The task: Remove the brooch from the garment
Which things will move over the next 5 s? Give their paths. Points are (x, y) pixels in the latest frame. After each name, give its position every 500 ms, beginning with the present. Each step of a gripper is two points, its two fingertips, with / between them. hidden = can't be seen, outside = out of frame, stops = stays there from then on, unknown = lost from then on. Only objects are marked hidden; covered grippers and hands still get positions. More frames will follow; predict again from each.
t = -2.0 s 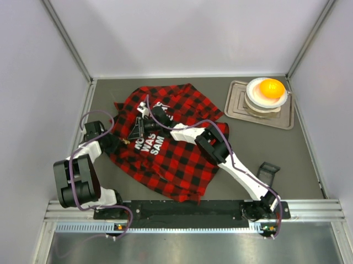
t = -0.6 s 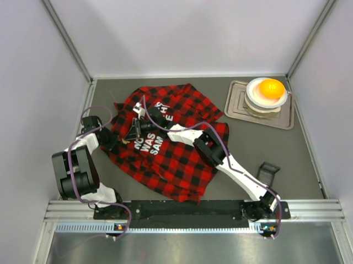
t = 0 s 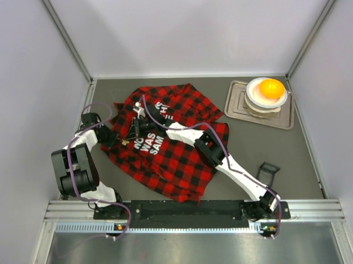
robot's right gripper: (125, 140)/(125, 140) (125, 139)/(125, 139) (125, 138)/(125, 138) (125, 139)/(125, 139) (124, 139)/(126, 139) (127, 141)/(131, 140) (124, 148)/(126, 144) (123, 147)/(125, 145) (122, 147)/(123, 145) (117, 143)/(119, 140) (117, 144)/(119, 141)

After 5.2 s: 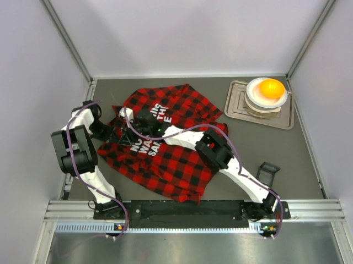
small gold brooch: (120, 144) (120, 144) (120, 144) (118, 144) (116, 140) (116, 139) (137, 135) (172, 137) (194, 136) stops
robot's left gripper: (118, 143)/(118, 143) (118, 144)/(118, 144) (118, 143)/(118, 143) (112, 143)/(117, 135) (113, 142)/(122, 129) (113, 132)/(123, 120) (120, 123)/(127, 117) (159, 138)/(162, 132) (187, 147)/(190, 140) (191, 142)/(194, 134) (193, 138)/(195, 132)
robot's right gripper: (118, 144)/(120, 140) (119, 146)/(120, 143) (120, 144)/(120, 144) (119, 144)/(119, 144) (116, 139)/(117, 139) (114, 138)/(114, 138) (134, 121)/(134, 121) (179, 140)/(179, 140) (197, 135)/(197, 134) stops

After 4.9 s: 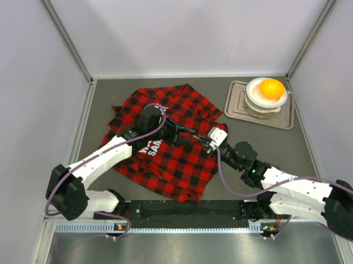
small gold brooch: (196, 137) (196, 138) (197, 139) (197, 139) (193, 142) (186, 152) (193, 157) (197, 159) (197, 157) stops
robot's left gripper: (191, 139)/(193, 132) (195, 139)/(196, 135) (194, 139)/(196, 136) (195, 140)/(195, 140) (190, 138)/(190, 138) (182, 152)/(182, 152) (191, 154)/(191, 154) (195, 156)/(195, 156) (195, 155)/(195, 155) stops
robot's right gripper: (197, 137)/(198, 136) (197, 138)/(197, 137) (198, 139)/(198, 139) (198, 140)/(198, 139) (193, 151)/(206, 139) (198, 152)/(206, 142) (197, 154)/(199, 146) (198, 154)/(198, 149) (196, 156)/(196, 153) (196, 155)/(196, 154) (195, 153)/(195, 152)

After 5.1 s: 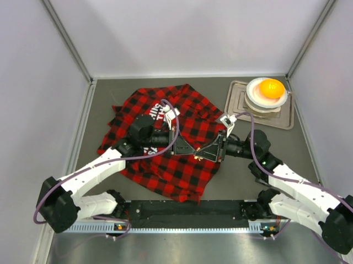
small gold brooch: (198, 155) (196, 152) (189, 146) (186, 149) (184, 150) (184, 149) (198, 141) (232, 129) (247, 152) (258, 175) (263, 176)
robot's left gripper: (196, 152)/(196, 152) (197, 152)/(197, 152) (184, 144)/(184, 144) (181, 148)/(181, 148) (181, 149)/(181, 149) (180, 149)/(180, 149) (169, 146)/(173, 138) (170, 143)/(176, 140) (180, 150)/(188, 153) (182, 156)/(191, 161) (179, 156)/(189, 161)
robot's right gripper: (194, 152)/(195, 151) (198, 149)/(205, 142) (193, 169)/(199, 155) (186, 157)/(190, 149) (185, 155)/(186, 152) (186, 150)/(186, 149) (198, 145)/(198, 145) (232, 127)/(232, 127) (253, 151)/(253, 151) (262, 178)/(262, 178) (267, 177)/(268, 177)

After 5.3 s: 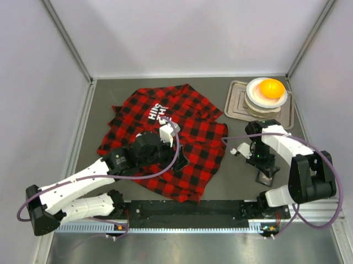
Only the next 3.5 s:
robot's left gripper: (179, 156)/(188, 162) (179, 156)/(188, 162) (178, 156)/(187, 162) (177, 156)/(187, 162) (177, 156)/(186, 162) (177, 156)/(187, 162) (173, 151)/(183, 155) (142, 120)/(161, 122)
robot's right gripper: (269, 176)/(269, 176) (268, 177)/(268, 176) (267, 178)/(267, 177) (266, 177)/(266, 177) (266, 177)/(267, 174) (266, 176)/(266, 170) (252, 156)/(256, 146) (250, 125)/(276, 120)

